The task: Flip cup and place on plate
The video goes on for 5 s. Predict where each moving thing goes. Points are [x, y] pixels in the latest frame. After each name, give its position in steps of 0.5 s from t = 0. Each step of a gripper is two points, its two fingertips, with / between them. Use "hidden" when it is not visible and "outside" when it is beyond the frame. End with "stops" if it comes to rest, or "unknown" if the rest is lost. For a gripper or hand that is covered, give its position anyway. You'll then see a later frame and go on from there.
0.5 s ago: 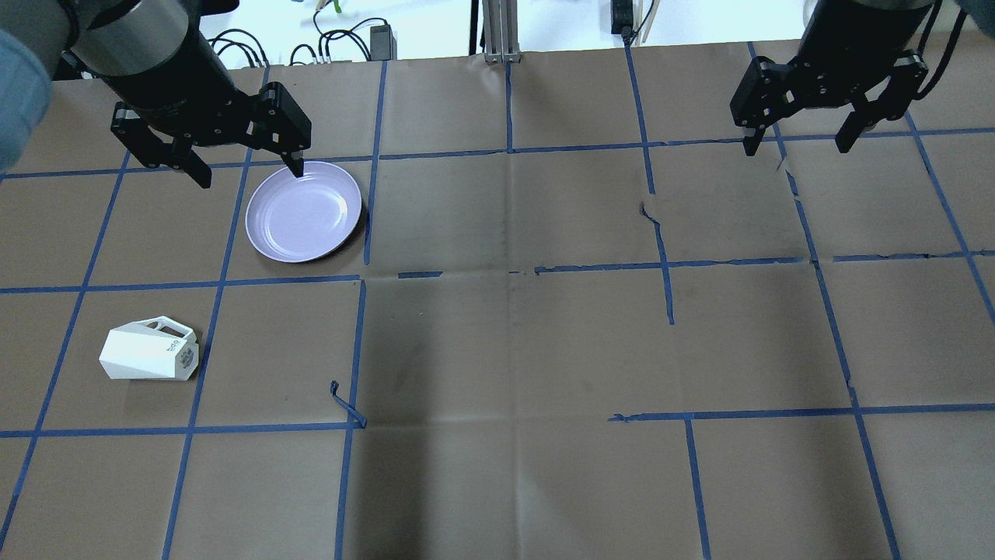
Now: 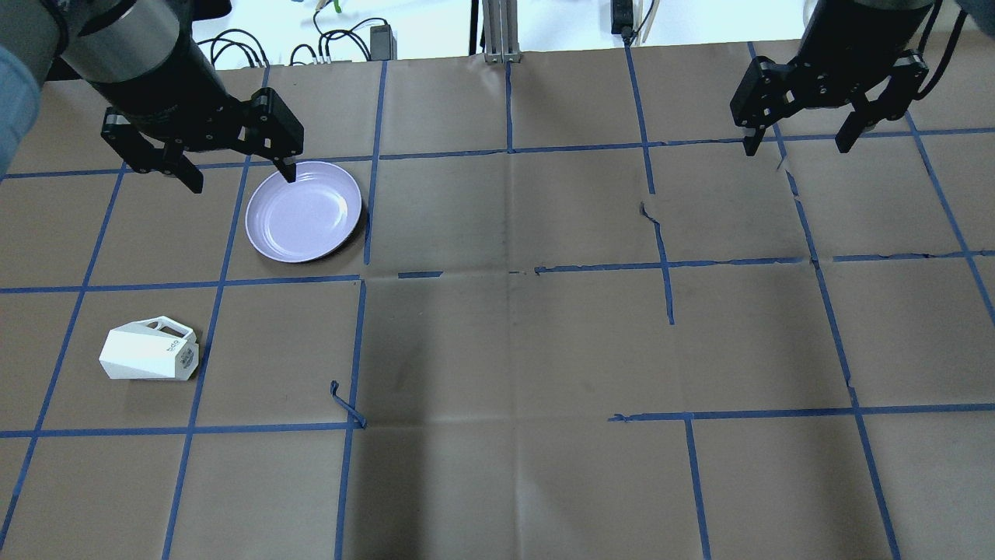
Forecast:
white faceted cup: [151, 350] [151, 350] [151, 350] [151, 350] [151, 350] [151, 350] [151, 350] [144, 345] [118, 326] [119, 268] [176, 219]
robot's left gripper: [203, 185]/[289, 175] [107, 189]/[193, 183] outside/[48, 228] outside [3, 290]/[26, 296] [74, 326]/[81, 330] [120, 346]/[117, 345] [130, 346]/[128, 345] [103, 323]/[103, 322] [104, 263]/[105, 263] [187, 204]/[189, 205]

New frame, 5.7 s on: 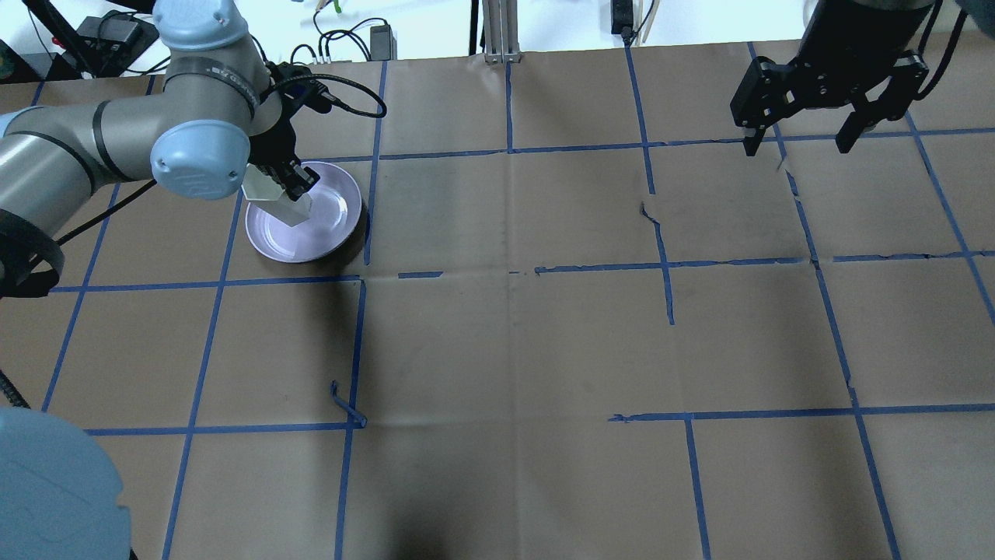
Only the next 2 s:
white faceted cup: [277, 193] [290, 208] stops
robot's left gripper: [292, 194]/[294, 196] [304, 211]/[306, 212] [302, 212]/[313, 219] [272, 179]/[315, 204] [248, 162]/[311, 176]

